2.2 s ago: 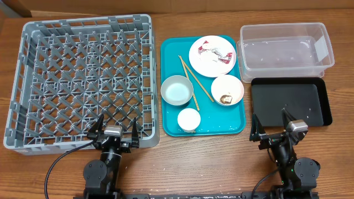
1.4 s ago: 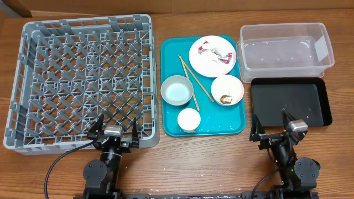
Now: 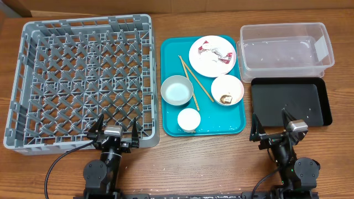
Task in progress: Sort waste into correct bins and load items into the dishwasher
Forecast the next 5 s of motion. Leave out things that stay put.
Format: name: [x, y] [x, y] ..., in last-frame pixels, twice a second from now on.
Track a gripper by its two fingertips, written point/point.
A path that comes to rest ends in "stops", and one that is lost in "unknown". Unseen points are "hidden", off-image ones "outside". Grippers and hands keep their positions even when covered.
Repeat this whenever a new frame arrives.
robot's left gripper: [104, 116]/[134, 119] [104, 116]/[134, 119] [104, 116]/[134, 119] [106, 116]/[135, 118] [94, 108]/[128, 112] [88, 82]/[126, 88] [92, 61]/[128, 65] [104, 62]/[135, 65] [107, 68]/[137, 70] stops
robot's right gripper: [254, 114]/[281, 110] [254, 114]/[281, 110] [254, 114]/[281, 110] [249, 116]/[275, 109] [253, 119]/[283, 105] [260, 89]/[293, 71] [233, 41]/[258, 31] [218, 41]/[240, 33] [193, 54]/[217, 39] [206, 53]/[228, 40] [207, 57]/[228, 46]

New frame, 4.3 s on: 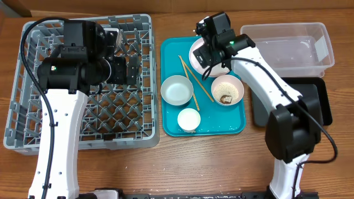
crumpled white napkin: hidden [211, 55] hidden hidden hidden [270, 42] [267, 58] stops
red wrapper: hidden [216, 53] [216, 53] [216, 53] hidden [266, 40] [264, 65] hidden hidden [264, 65] [264, 65]
robot's right gripper: [203, 55]/[224, 41] [209, 52]/[230, 41] [205, 63]/[225, 52] [212, 63]/[212, 63] [224, 33]/[224, 33] [268, 40]/[270, 41] [256, 40]/[280, 52] [248, 41]/[273, 49] [207, 66]/[230, 68] [208, 81]/[221, 83] [208, 87]/[219, 87]

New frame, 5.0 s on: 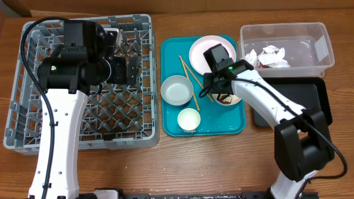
pink bowl: [227, 90] [227, 90] [243, 90] [258, 91] [270, 91] [271, 92] [273, 93] [274, 95] [272, 97] [269, 92] [236, 99]
brown food scrap: [226, 99] [226, 99] [243, 99] [261, 99] [274, 100] [274, 105] [274, 110] [273, 114] stops
white rice: [226, 92] [226, 92] [244, 95] [261, 97] [275, 100] [273, 103] [271, 106] stops
robot's right gripper: [208, 87]/[219, 87] [212, 93]/[215, 92] [215, 97]/[215, 97] [233, 82]/[234, 83] [267, 86]/[267, 86] [268, 91]/[268, 91] [278, 89]/[278, 89] [281, 89]/[281, 89] [280, 89]/[280, 89] [277, 83]/[277, 83] [219, 99]/[219, 99]

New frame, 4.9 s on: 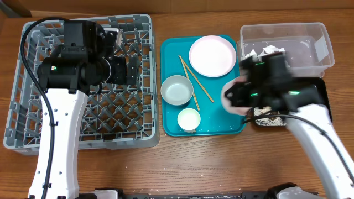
pink bowl: [237, 96] [229, 108] stops
white cup: [189, 120] [189, 120] [189, 120] [189, 120] [189, 120] [190, 120] [193, 110] [195, 88] [196, 66] [184, 69] [180, 66]
robot's left gripper: [107, 68]/[137, 70] [107, 68]/[137, 70] [107, 65]/[137, 67] [120, 76]/[141, 74] [145, 89]/[169, 85] [135, 86]/[160, 78] [138, 85]/[164, 77] [161, 67]/[171, 64] [182, 68]/[184, 62] [184, 68]/[183, 61] [186, 71]/[186, 63]
robot's right gripper: [227, 94]/[227, 94] [214, 110]/[214, 110] [209, 102]/[218, 102] [205, 101]/[220, 101] [208, 101]/[222, 103] [198, 118]/[207, 119] [203, 120]/[203, 120] [213, 70]/[214, 70] [206, 67]/[206, 67] [191, 71]/[191, 71] [190, 67]/[190, 67]

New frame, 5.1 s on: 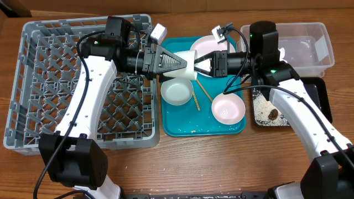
white cup: [180, 65] [183, 65] [185, 66] [186, 68] [180, 68] [163, 67] [132, 86] [137, 108] [140, 125] stops
robot's left gripper: [187, 71]/[186, 63] [187, 72]/[187, 64] [187, 71]/[187, 65] [184, 70]/[185, 63] [184, 69]/[184, 65] [163, 65]/[169, 59] [118, 89]/[134, 84] [125, 115]/[141, 112] [130, 125]/[147, 121] [124, 122]/[150, 116] [133, 70]/[162, 66]
robot's right gripper: [190, 65]/[190, 65] [192, 67]/[192, 67] [195, 69]/[195, 69] [196, 71]/[196, 71] [196, 72]/[197, 72] [206, 63]/[210, 66] [213, 71]/[226, 75] [214, 75]/[228, 78] [215, 76]/[229, 78] [214, 87]/[232, 90] [230, 74]/[256, 80]

